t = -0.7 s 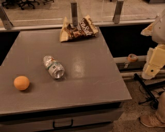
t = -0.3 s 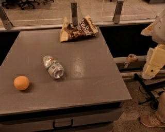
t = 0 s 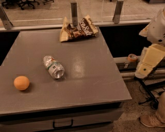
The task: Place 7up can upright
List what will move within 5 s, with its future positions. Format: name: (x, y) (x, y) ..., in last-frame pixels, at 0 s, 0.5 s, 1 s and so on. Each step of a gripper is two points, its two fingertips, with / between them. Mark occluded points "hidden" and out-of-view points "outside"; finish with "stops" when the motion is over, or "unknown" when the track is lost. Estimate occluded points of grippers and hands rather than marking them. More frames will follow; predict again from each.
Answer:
silver and green 7up can: (54, 67) (54, 67) (54, 67) (54, 67) (54, 67) (54, 67) (54, 67) (53, 67) (51, 68) (49, 68) (50, 66)
robot gripper with cream fingers: (139, 76)/(140, 34) (106, 72)/(112, 38) (86, 68)/(100, 41) (73, 66)/(96, 43) (57, 63)/(89, 47) (42, 63)/(80, 50) (33, 67)/(73, 54) (31, 70)/(66, 59) (39, 72)/(56, 63) (40, 72)/(55, 63) (40, 68)/(53, 60)

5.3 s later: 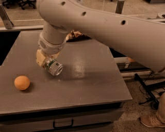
silver and green 7up can: (51, 64) (42, 61) (34, 55) (35, 54) (39, 53) (44, 51) (50, 52) (54, 53) (56, 55) (58, 58) (60, 60)
robot gripper with cream fingers: (41, 65)/(52, 58) (32, 60)/(40, 53) (24, 53)/(32, 47) (25, 54)/(33, 47) (31, 54)/(37, 46) (38, 52)/(43, 45) (45, 54)/(49, 45) (50, 56)/(53, 46) (53, 58)/(56, 48) (53, 64)/(58, 47) (54, 68)/(65, 43)

